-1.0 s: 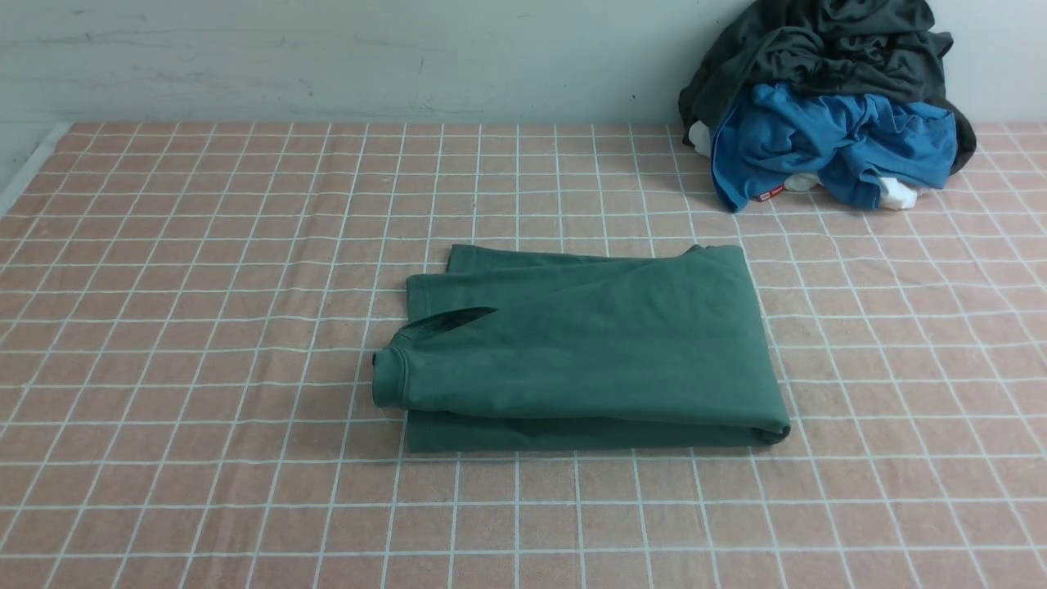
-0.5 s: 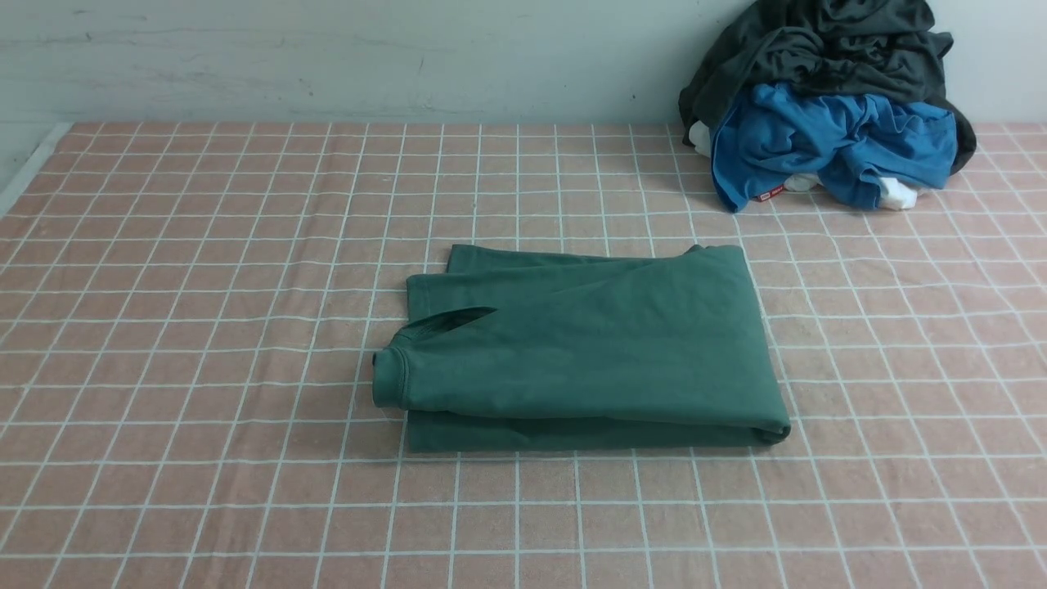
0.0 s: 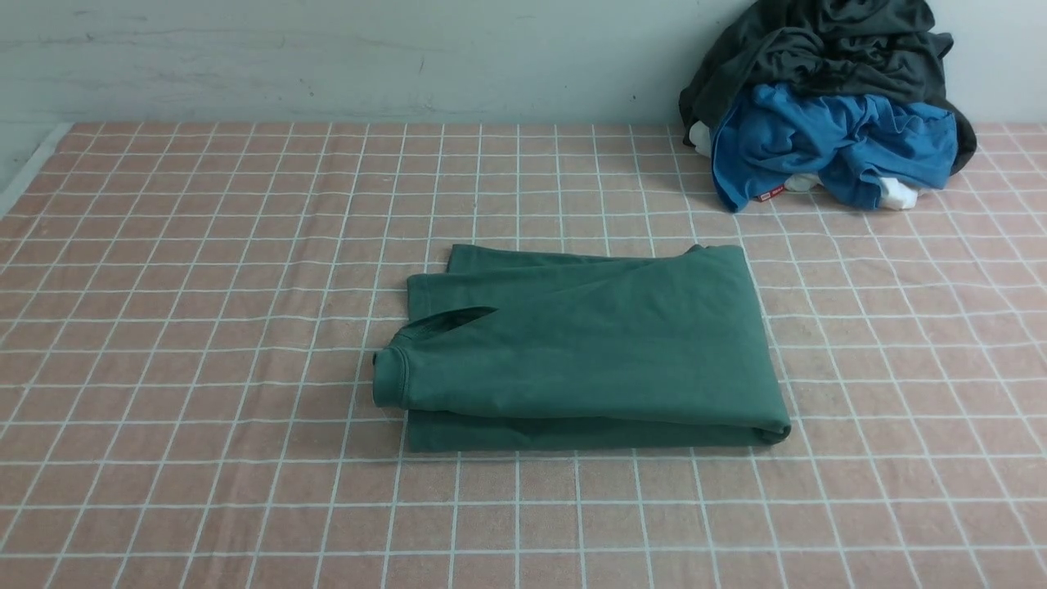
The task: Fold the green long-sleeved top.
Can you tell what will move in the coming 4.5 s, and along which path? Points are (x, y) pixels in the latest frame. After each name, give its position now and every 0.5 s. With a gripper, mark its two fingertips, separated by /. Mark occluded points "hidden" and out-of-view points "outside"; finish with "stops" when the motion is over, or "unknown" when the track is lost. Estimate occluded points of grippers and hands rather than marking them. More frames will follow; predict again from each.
robot's left gripper: outside outside outside outside outside (25, 539)/(25, 539) (41, 584)/(41, 584) stops

